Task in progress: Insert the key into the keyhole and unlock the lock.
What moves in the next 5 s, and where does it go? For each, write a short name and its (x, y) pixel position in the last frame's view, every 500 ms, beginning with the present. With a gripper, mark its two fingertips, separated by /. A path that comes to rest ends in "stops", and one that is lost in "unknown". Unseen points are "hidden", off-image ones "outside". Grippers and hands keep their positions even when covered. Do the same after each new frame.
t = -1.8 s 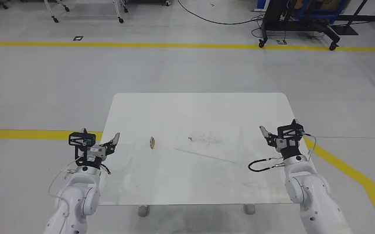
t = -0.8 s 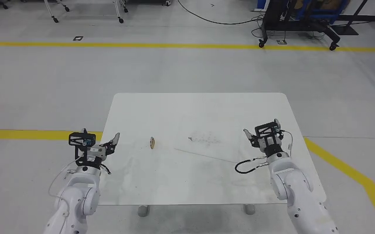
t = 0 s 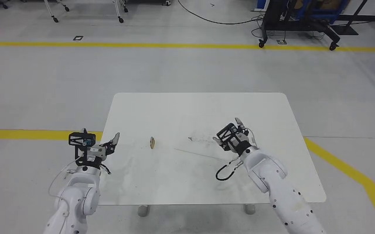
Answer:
small silver key: (190, 139) (190, 139) (190, 139) hidden (190, 136) (192, 137) (192, 137) (192, 137) (192, 137) (191, 136) (188, 131)
robot's left gripper: (85, 130)/(123, 134) (85, 130)/(123, 134) (85, 130)/(123, 134) (85, 130)/(123, 134) (85, 130)/(123, 134) (86, 129)/(124, 134) (158, 104)/(181, 128) (166, 107)/(185, 130) (164, 111)/(182, 133) (147, 102)/(172, 122) (145, 104)/(171, 120)
robot's right gripper: (212, 139)/(239, 118) (191, 155)/(202, 126) (188, 148)/(194, 130) (188, 139)/(188, 139) (189, 137)/(189, 136) (190, 137)/(190, 136) (190, 137)/(190, 136) (190, 137)/(190, 136) (190, 137)/(190, 136) (190, 137)/(190, 136) (185, 133)/(185, 133)

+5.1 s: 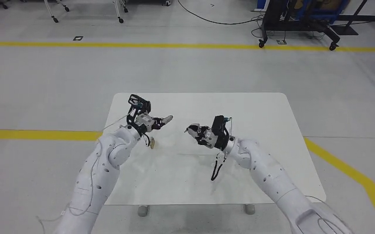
small silver key: (187, 130) (189, 125) (189, 123) (186, 124) (187, 122) (184, 121) (182, 118) (185, 122) (188, 126) (191, 130) (195, 128)
robot's left gripper: (150, 104)/(174, 119) (158, 109)/(172, 118) (172, 114)/(171, 122) (181, 119)/(183, 127) (185, 122)/(187, 126) (184, 121)/(184, 121) (179, 115)/(179, 115) (183, 122)/(183, 122) (187, 126)/(187, 126) (188, 127)/(188, 128) (189, 129)/(189, 129)
robot's right gripper: (186, 129)/(186, 129) (190, 121)/(190, 121) (189, 120)/(189, 120) (186, 121)/(186, 121) (186, 120)/(186, 120) (186, 120)/(187, 120) (187, 126)/(189, 118) (195, 130)/(195, 125) (193, 132)/(192, 131) stops

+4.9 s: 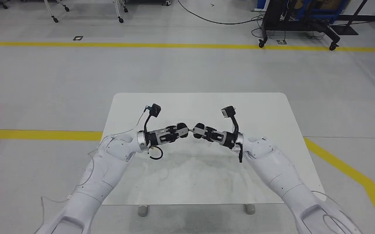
small silver key: (191, 130) (212, 121) (235, 116) (240, 115) (240, 115) (240, 115) (237, 115) (221, 116) (204, 117) (183, 123) (176, 129)
brass padlock: (152, 143) (152, 143) (152, 143) (152, 143) (154, 144) (157, 136) (162, 126) (168, 125) (174, 122) (165, 114) (166, 112)
robot's left gripper: (189, 129)/(189, 129) (174, 118)/(179, 126) (135, 125)/(160, 141) (144, 136)/(160, 147) (155, 141)/(155, 141) (159, 126)/(159, 126) (166, 121)/(166, 121) (178, 115)/(178, 115) (177, 118)/(177, 118) (166, 110)/(166, 110) (167, 107)/(167, 107)
robot's right gripper: (193, 129)/(193, 129) (213, 120)/(213, 119) (242, 114)/(242, 114) (242, 114)/(242, 114) (242, 114)/(242, 114) (242, 114)/(242, 114) (240, 114)/(240, 114) (218, 114)/(218, 114) (205, 116)/(205, 116) (186, 122)/(186, 122) (178, 128)/(178, 128)

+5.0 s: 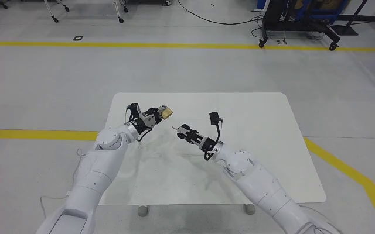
small silver key: (176, 129) (176, 124) (176, 122) stops
brass padlock: (166, 112) (167, 113) (169, 114) (169, 115) (170, 116) (170, 118) (169, 120) (170, 122) (170, 120) (169, 116) (171, 117)
robot's left gripper: (167, 107)/(167, 107) (170, 108)/(170, 107) (169, 108)/(169, 108) (171, 109)/(171, 109) (172, 111)/(172, 110) (171, 110)/(171, 110) (174, 118)/(173, 117) (177, 120)/(176, 119) (177, 119)/(177, 119) (172, 110)/(172, 110) (173, 111)/(173, 111)
robot's right gripper: (178, 128)/(178, 128) (179, 120)/(179, 120) (178, 120)/(178, 120) (177, 119)/(177, 120) (176, 120)/(176, 120) (173, 118)/(179, 123) (182, 117)/(180, 120) (171, 122)/(171, 122) (172, 122)/(172, 122) (177, 125)/(176, 128) (175, 123)/(173, 127)

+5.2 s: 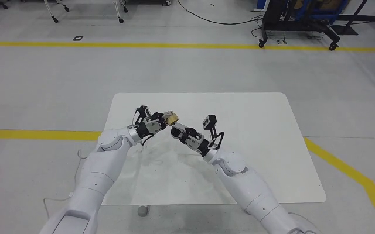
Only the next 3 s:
small silver key: (173, 122) (174, 123) (177, 121) (188, 126) (199, 131) (195, 139) (186, 137)
brass padlock: (172, 118) (172, 119) (174, 117) (185, 124) (196, 130) (193, 137) (189, 133)
robot's left gripper: (175, 113)/(175, 113) (176, 114)/(176, 114) (176, 112)/(176, 112) (176, 113)/(176, 113) (194, 126)/(194, 126) (191, 133)/(192, 133) (168, 121)/(181, 105)
robot's right gripper: (174, 122)/(172, 126) (173, 124)/(173, 124) (178, 120)/(178, 120) (191, 113)/(178, 126) (283, 107)/(249, 117) stops

